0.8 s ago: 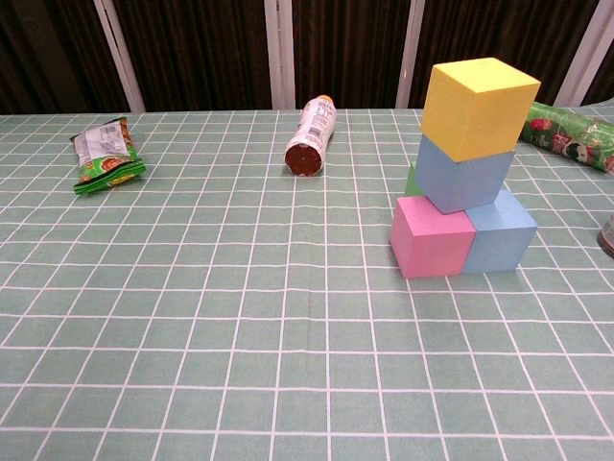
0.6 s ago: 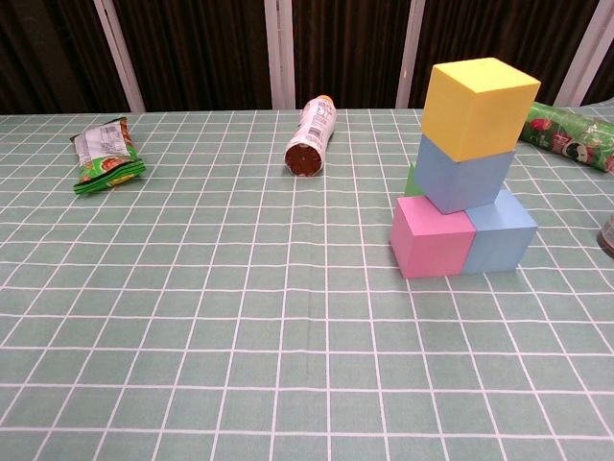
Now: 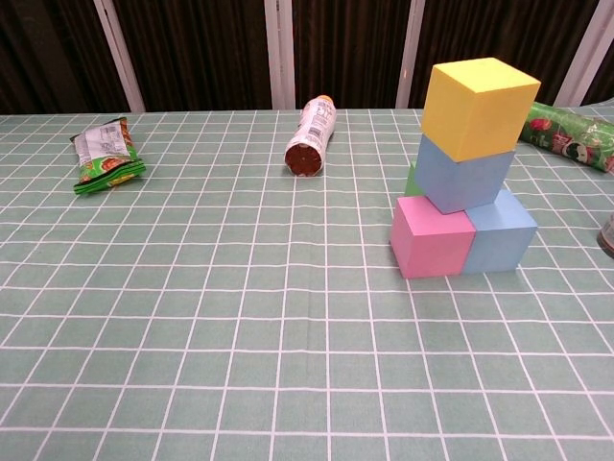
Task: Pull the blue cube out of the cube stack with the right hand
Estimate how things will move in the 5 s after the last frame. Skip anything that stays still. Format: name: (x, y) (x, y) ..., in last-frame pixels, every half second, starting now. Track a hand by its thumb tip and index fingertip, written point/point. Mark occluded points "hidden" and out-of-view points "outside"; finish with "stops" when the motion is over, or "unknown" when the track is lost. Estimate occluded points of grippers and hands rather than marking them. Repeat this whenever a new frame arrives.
light blue cube: (490, 230) (490, 230) (490, 230) (490, 230) (490, 230) (490, 230) (489, 231) (481, 229) (469, 215) (465, 190) (510, 166)
blue cube: (462, 167) (462, 167) (462, 167) (462, 167) (462, 167) (462, 167) (458, 169) (444, 169) (411, 159) (364, 173) (331, 191)
yellow cube: (477, 108) (477, 108) (477, 108) (477, 108) (477, 108) (476, 108) (471, 109) (453, 109) (388, 107) (311, 140) (265, 174)
pink cube: (431, 235) (431, 235) (431, 235) (431, 235) (431, 235) (431, 235) (429, 237) (422, 238) (408, 236) (373, 239) (341, 244)
green cube: (442, 192) (442, 192) (442, 192) (442, 192) (442, 192) (442, 192) (438, 194) (426, 194) hidden hidden (443, 177)
black and silver robot hand: outside outside outside (568, 228)/(547, 124) (507, 240)/(499, 150) (494, 253)/(490, 170) (488, 255)/(481, 178) (478, 251)/(469, 182) (467, 238)/(459, 172) (463, 212)/(456, 148) (506, 187)/(503, 124)

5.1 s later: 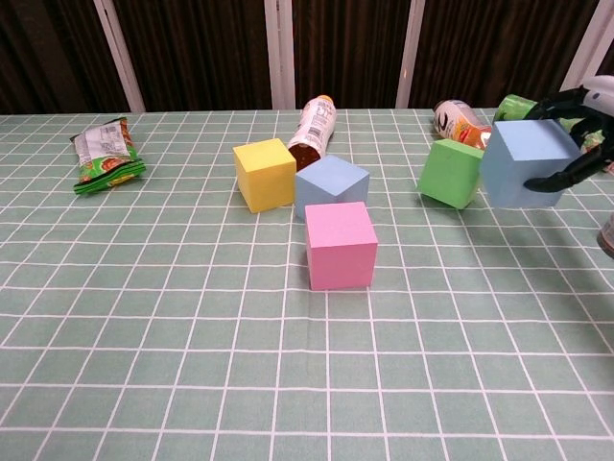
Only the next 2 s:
light blue cube: (529, 163) (573, 208) (562, 252) (553, 267) (551, 269)
green cube: (452, 174) (464, 183) stops
black and silver robot hand: (524, 184)/(522, 122) (576, 231)/(567, 165) (568, 278)/(545, 205) (597, 276)/(559, 169) outside

